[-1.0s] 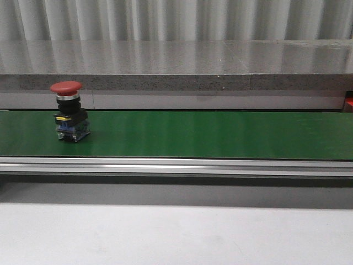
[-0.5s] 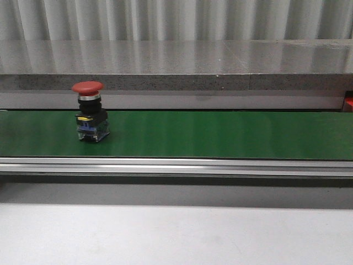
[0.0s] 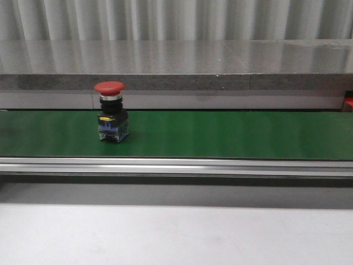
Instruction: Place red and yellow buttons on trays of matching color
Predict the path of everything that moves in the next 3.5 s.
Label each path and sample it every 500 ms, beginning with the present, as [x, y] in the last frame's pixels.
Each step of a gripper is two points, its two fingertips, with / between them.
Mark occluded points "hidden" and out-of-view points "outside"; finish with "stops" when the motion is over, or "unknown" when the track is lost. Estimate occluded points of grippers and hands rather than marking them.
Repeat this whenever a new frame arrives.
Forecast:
red mushroom push button: [112, 112] [134, 112] [158, 112] [179, 113] [200, 113] [221, 113] [243, 113] [268, 113]
yellow mushroom push button: hidden hidden [0, 113] [9, 113] [24, 112] [38, 111] [57, 110] [80, 110]
robot's right gripper: outside outside outside outside outside outside outside [319, 75]/outside

